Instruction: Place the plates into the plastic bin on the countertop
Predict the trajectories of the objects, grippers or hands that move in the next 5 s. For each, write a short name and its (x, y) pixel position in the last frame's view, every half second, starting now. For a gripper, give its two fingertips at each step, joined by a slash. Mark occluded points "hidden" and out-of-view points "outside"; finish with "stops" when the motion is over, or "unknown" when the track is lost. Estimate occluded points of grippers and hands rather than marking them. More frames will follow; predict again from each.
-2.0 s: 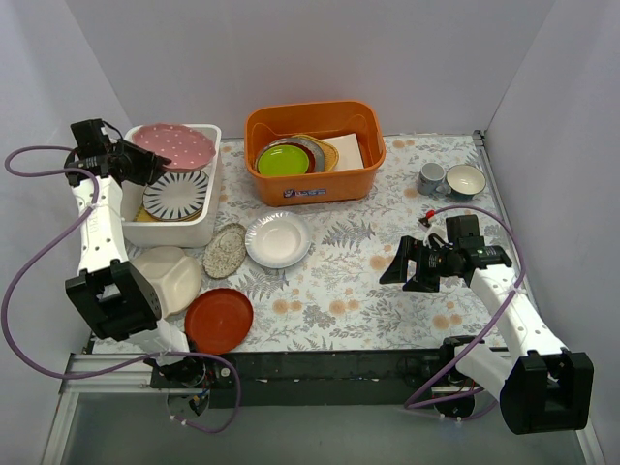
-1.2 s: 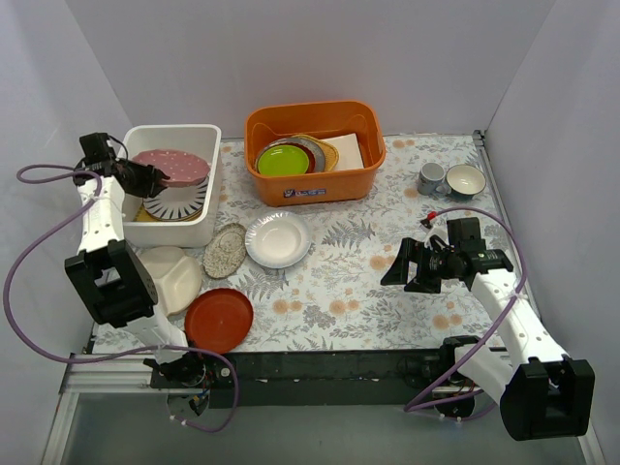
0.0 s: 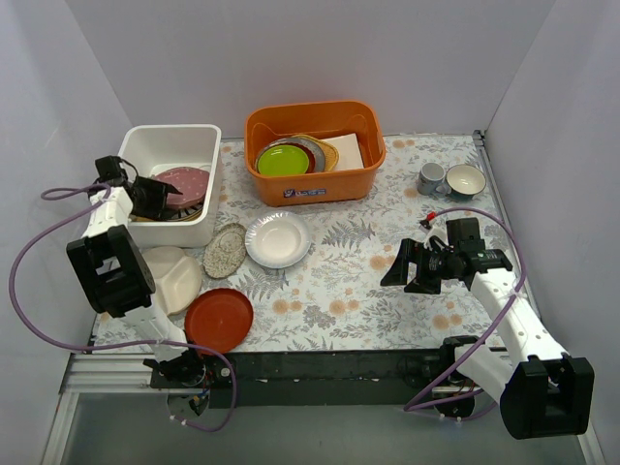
robot's left gripper: (177, 210)/(180, 195) (174, 216)/(179, 187) (176, 201)/(182, 168) (180, 182)/(189, 151) (192, 191)/(206, 163) (198, 209)/(216, 182) (198, 218)/(217, 191) (200, 218)/(219, 191) (201, 218)/(219, 191) stops
robot's right gripper: (382, 282)/(403, 289) (381, 286)/(403, 293) (381, 286)/(403, 293) (379, 286)/(400, 293) (364, 286)/(385, 290) (332, 294)/(353, 294) (291, 298)/(312, 295) (266, 305)/(287, 301) (250, 312)/(267, 306) (245, 311)/(258, 307) (250, 310)/(252, 309)

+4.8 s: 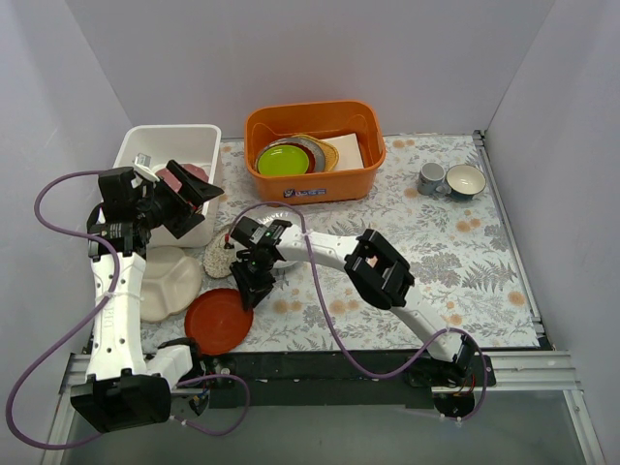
red scalloped plate: (219, 321) (226, 322) (236, 310) (246, 280) (259, 246) (257, 232) (258, 228) (258, 224) (257, 206) (250, 175) (224, 147)
robot's left gripper: (204, 215)/(222, 190) (205, 216)/(222, 190) (204, 222)/(222, 196) (207, 231)/(225, 206) (215, 239)/(233, 216) (229, 239)/(240, 226) (236, 238)/(238, 236) (236, 237)/(238, 235) (234, 217)/(236, 214) (229, 182)/(231, 180) (207, 161)/(208, 159)
robot's right gripper: (245, 310)/(252, 307) (257, 310)/(257, 310) (265, 294)/(265, 294) (276, 269)/(276, 269) (297, 238)/(297, 238) (291, 231)/(291, 231) (294, 229)/(294, 229) (290, 226)/(311, 226) (306, 227)/(329, 227) (324, 259)/(348, 258) (341, 286)/(366, 285)

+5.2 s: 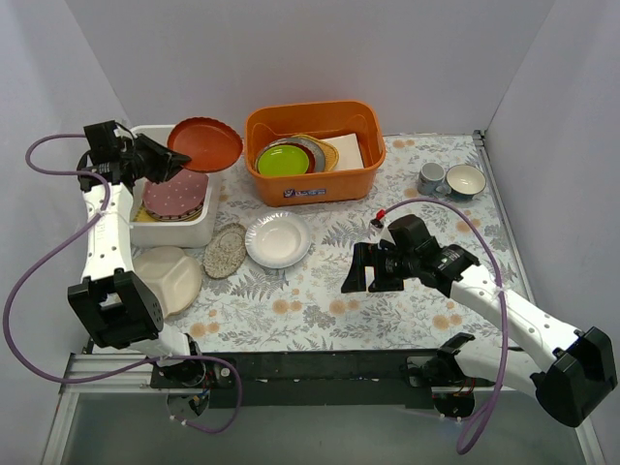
red scalloped plate: (204, 144) (185, 143) (170, 160) (176, 173) (178, 183) (177, 188) stops
robot's left gripper: (188, 161)/(190, 158) (169, 162)/(170, 158) (157, 176)/(158, 173) (163, 188)/(164, 185) (169, 203)/(174, 188) (161, 209)/(174, 178) (157, 191)/(171, 159) (181, 181)/(200, 151) (203, 200)/(226, 175) (228, 222)/(259, 203) (258, 244)/(294, 233)
robot's right gripper: (342, 289)/(368, 289) (342, 292)/(367, 292) (341, 293)/(366, 294) (341, 295)/(366, 295) (341, 296)/(365, 296) (340, 297)/(365, 297) (340, 297)/(364, 298) (336, 293)/(360, 294) (326, 270)/(346, 278) (318, 264)/(335, 277) (314, 256)/(327, 269)

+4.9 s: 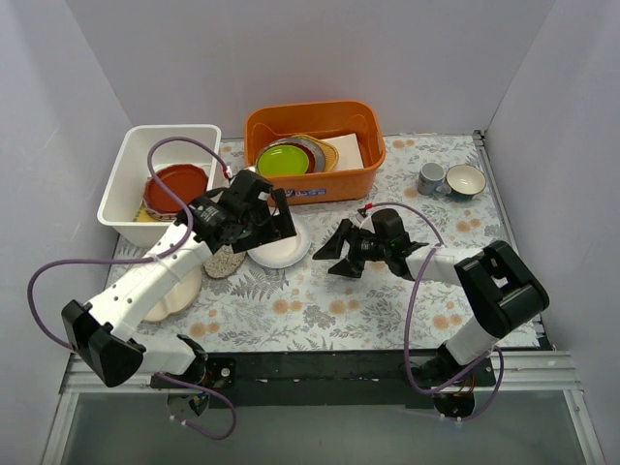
white deep plate: (278, 239) (278, 239) (277, 239) (276, 238) (275, 238) (277, 240) (287, 243) (300, 236) stops
robot's left gripper: (256, 243)/(292, 231) (258, 245)/(295, 233) (258, 246)/(294, 233) (255, 247)/(292, 234) (254, 248)/(290, 236) (254, 248)/(290, 235) (258, 249)/(294, 235) (259, 255)/(294, 241) (261, 256)/(296, 241) (262, 257)/(292, 244) (278, 242)/(280, 240)
robot's right gripper: (314, 256)/(328, 270) (309, 252)/(319, 263) (299, 237)/(306, 248) (297, 241)/(301, 247) (296, 244)/(296, 244) (299, 245)/(299, 245) (312, 249)/(312, 249) (324, 239)/(324, 239) (329, 241)/(329, 241) (326, 239)/(326, 239) (328, 244)/(328, 244)

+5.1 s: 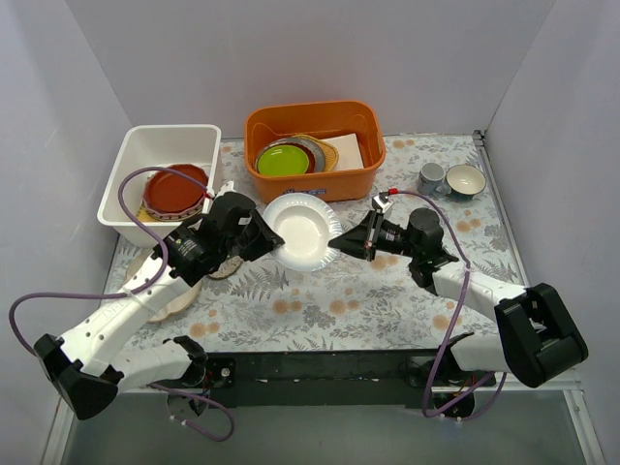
white deep plate: (302, 232) (301, 241) (296, 247) (296, 244) (292, 227) (284, 195) (252, 168) (222, 160) (202, 157) (190, 160) (179, 161)
robot's left gripper: (277, 243)/(281, 241) (275, 250)/(279, 248) (271, 254)/(275, 252) (271, 250)/(275, 248) (269, 234)/(273, 233) (260, 205)/(263, 203) (233, 184)/(234, 181) (206, 179)/(207, 175) (189, 177)/(190, 173) (179, 182)/(179, 178) (170, 183)/(170, 179)
robot's right gripper: (328, 244)/(328, 244) (329, 244)/(330, 255) (331, 255)/(336, 267) (335, 267)/(341, 278) (337, 273)/(343, 284) (337, 275)/(343, 286) (338, 277)/(344, 289) (339, 281)/(346, 294) (340, 284)/(348, 297) stops

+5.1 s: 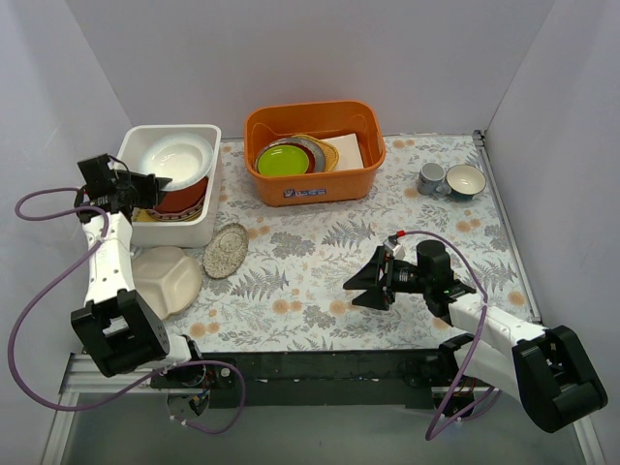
white deep plate: (177, 161) (172, 170) (171, 169) (175, 176) (177, 178) (179, 180) stops
robot's left gripper: (168, 184)/(168, 180) (163, 191)/(163, 187) (162, 188)/(162, 184) (166, 194)/(167, 190) (165, 195)/(166, 180) (167, 198)/(169, 174) (173, 197)/(170, 169) (164, 174)/(165, 142) (163, 169)/(171, 135) (193, 155)/(208, 130) (191, 153)/(210, 133)
robot's right gripper: (344, 285)/(352, 300) (345, 287)/(353, 303) (346, 287)/(354, 301) (346, 287)/(354, 301) (347, 288)/(356, 303) (347, 288)/(356, 303) (348, 289)/(356, 304) (344, 272)/(356, 283) (310, 275)/(326, 284) (263, 267)/(281, 274) (229, 275)/(248, 281)

